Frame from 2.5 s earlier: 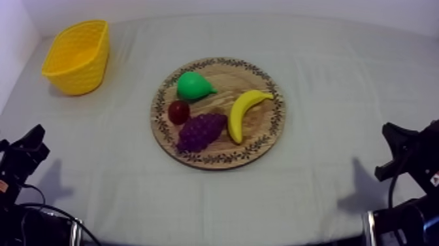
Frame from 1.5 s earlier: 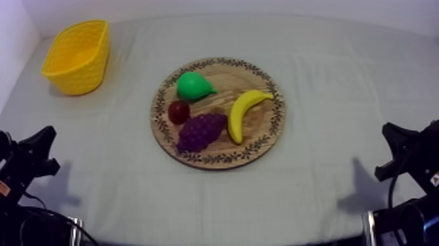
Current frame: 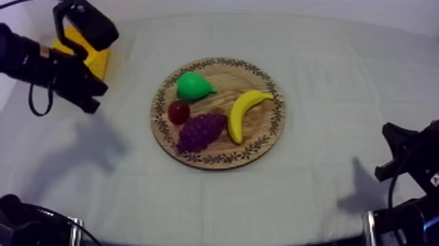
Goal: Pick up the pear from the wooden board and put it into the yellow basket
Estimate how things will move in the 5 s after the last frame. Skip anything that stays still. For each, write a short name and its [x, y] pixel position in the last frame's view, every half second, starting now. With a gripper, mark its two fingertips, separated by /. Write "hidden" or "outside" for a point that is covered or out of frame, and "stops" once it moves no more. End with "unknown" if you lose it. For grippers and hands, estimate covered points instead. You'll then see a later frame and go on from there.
robot's left gripper: [103, 93]/[103, 93] [133, 55]/[133, 55] [166, 51]/[166, 51] [179, 45]/[179, 45] [178, 37]/[182, 45] [167, 38]/[181, 64] [169, 58]/[186, 87] [175, 75]/[190, 103] [184, 83]/[199, 110] [188, 83]/[201, 106] [187, 84]/[200, 104]

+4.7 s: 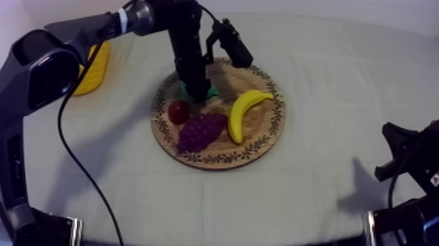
green toy pear: [198, 89] [198, 87] [196, 61] [195, 32] [156, 20] [113, 15] [76, 10] [54, 14] [60, 28] [70, 45] [78, 60]
robot's left gripper: [188, 84]/[201, 104] [189, 82]/[202, 102] [183, 56]/[198, 79] [177, 30]/[193, 55] [142, 21]/[160, 42] [98, 18]/[119, 31] [63, 17]/[87, 20] [38, 22]/[62, 19] [48, 37]/[71, 34] [61, 55]/[82, 52] [64, 64]/[89, 59]

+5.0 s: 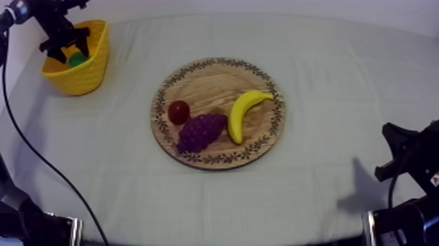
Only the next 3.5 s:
robot's left gripper: [64, 64]/[89, 59] [57, 65]/[86, 59] [56, 45]/[73, 43] [41, 31]/[50, 31] [27, 47]/[31, 47] [26, 99]/[27, 99] [38, 129]/[38, 129] [42, 133]/[42, 133]

